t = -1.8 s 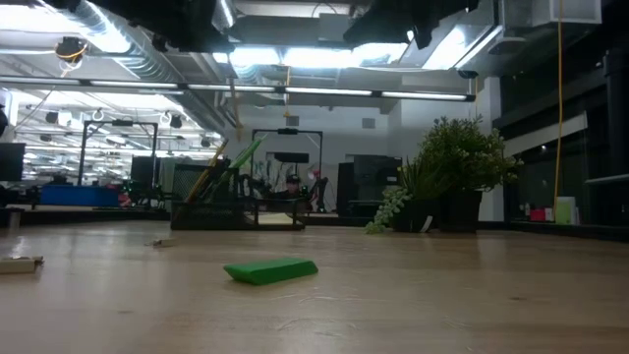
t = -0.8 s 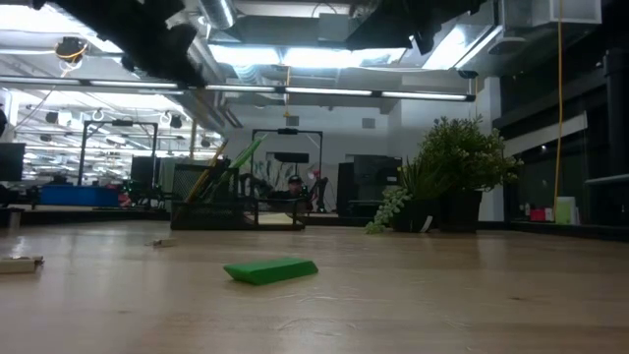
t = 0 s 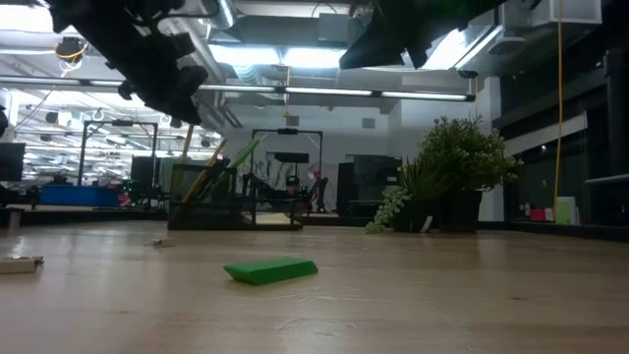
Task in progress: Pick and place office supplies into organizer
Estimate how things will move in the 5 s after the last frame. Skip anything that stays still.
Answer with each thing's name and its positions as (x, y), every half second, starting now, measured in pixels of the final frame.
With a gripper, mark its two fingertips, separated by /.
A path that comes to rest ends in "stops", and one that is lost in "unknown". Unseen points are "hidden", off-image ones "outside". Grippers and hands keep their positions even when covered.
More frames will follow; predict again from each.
yellow wooden pencil: (184, 161) (196, 171) (201, 169) stops
robot's left gripper: (196, 122)/(197, 122) (209, 146)/(212, 146) (218, 123)/(224, 121) (217, 56)/(216, 48) (177, 31)/(172, 26) (182, 39)/(177, 35) (187, 40)/(177, 35) (190, 117)/(160, 117) (190, 179)/(161, 185) (185, 210)/(157, 216) (181, 227)/(151, 234)
robot's right gripper: (337, 65)/(338, 65) (337, 65)/(338, 65) (335, 64)/(336, 64) (331, 59)/(331, 60) (338, 37)/(338, 37) (346, 28)/(345, 29) (369, 33)/(368, 34) (370, 36)/(370, 36) (376, 33)/(375, 34) stops

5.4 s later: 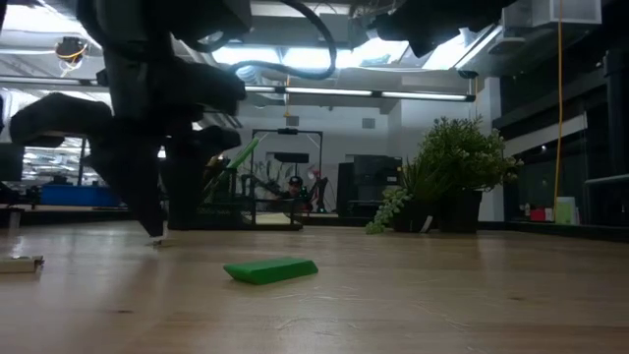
small beige binder clip: (162, 243) (162, 243) (162, 243) (160, 243) (158, 243) (153, 223) (202, 157) (215, 150) (220, 158) (224, 164) hidden
robot's left gripper: (188, 228)/(161, 234) (180, 242)/(152, 247) (169, 254)/(142, 259) (160, 256)/(139, 260) (154, 257)/(144, 259) (159, 226)/(150, 227) (201, 162)/(195, 163) (236, 124)/(234, 125) (234, 142)/(233, 143) (216, 172)/(216, 172) (212, 185)/(212, 186)

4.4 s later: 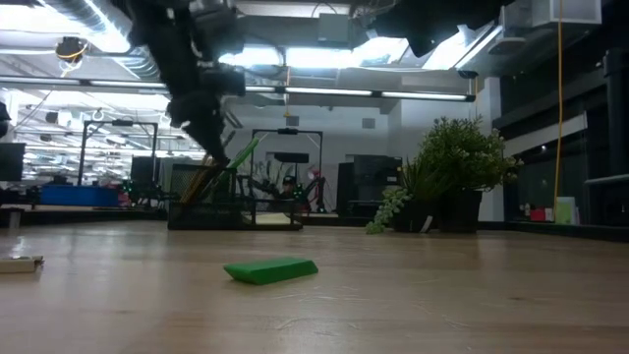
robot's left gripper: (224, 161)/(224, 162) (212, 184)/(212, 184) (211, 192)/(211, 193) (215, 195)/(214, 197) (216, 189)/(216, 190) (195, 148)/(195, 148) (125, 109)/(125, 109) (95, 105)/(94, 105) (67, 132)/(50, 133) (55, 170)/outside (66, 222)/(5, 231)
robot's right gripper: (374, 30)/(374, 31) (374, 30)/(373, 31) (374, 30)/(373, 31) (374, 29)/(373, 30) (374, 29)/(373, 30) (371, 28)/(371, 29) (366, 17)/(365, 18) (361, 6)/(360, 7) (362, 5)/(361, 6) (360, 5)/(360, 7) (360, 14)/(359, 15)

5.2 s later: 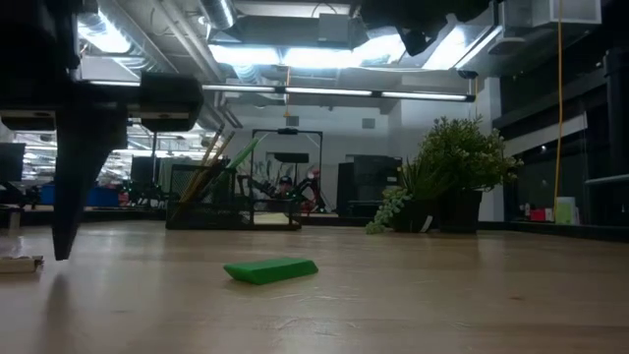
beige binder clip: (19, 265) (19, 265) (19, 265) (14, 265) (11, 265) (77, 212) (143, 158) (199, 127) (208, 151) hidden hidden
robot's left gripper: (66, 256)/outside (49, 263)/outside (38, 281)/outside (32, 287)/outside (22, 289)/outside (69, 228)/(41, 230) (152, 162)/(135, 164) (208, 120)/(200, 121) (203, 168)/(198, 169) (217, 180)/(214, 182) (213, 192)/(211, 194)

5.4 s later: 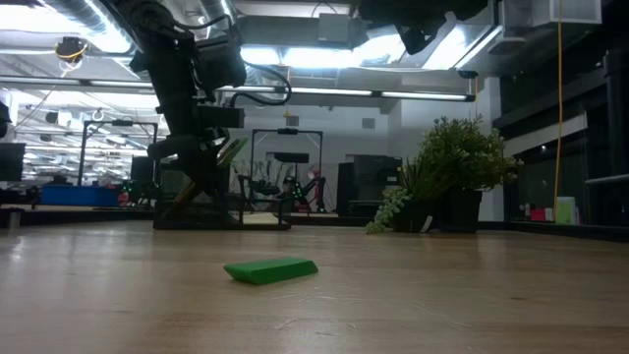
robot's left gripper: (212, 193)/(210, 195) (210, 189)/(205, 194) (230, 136)/(224, 137) (205, 63)/(204, 63) outside (190, 19)/(190, 18) outside outside stops
robot's right gripper: (359, 11)/(358, 12) (359, 11)/(358, 12) (359, 11)/(358, 12) (354, 7)/(353, 8) (383, 6)/(362, 22) (354, 69)/(316, 83) (298, 211)/(266, 206) (298, 281)/(266, 270) (302, 293)/(270, 283) (296, 293)/(281, 289) (295, 287)/(280, 284)

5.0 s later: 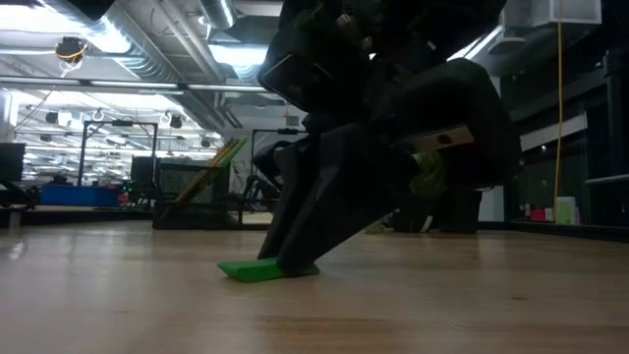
green eraser: (268, 269) (286, 270) (286, 270) (286, 270) (286, 270) (286, 270) (296, 253) (290, 238) (283, 214) (270, 137) (262, 127)
robot's left gripper: outside outside outside outside outside outside outside outside outside outside (132, 57)/(128, 51)
robot's right gripper: (295, 287)/(280, 284) (325, 281)/(295, 277) (328, 284)/(298, 273) (308, 280)/(280, 270) (325, 319)/(293, 307) (323, 319)/(308, 313) (315, 270)/(299, 267) (299, 235)/(286, 234) (294, 224)/(282, 223) (284, 129)/(274, 133) (270, 123)/(261, 124)

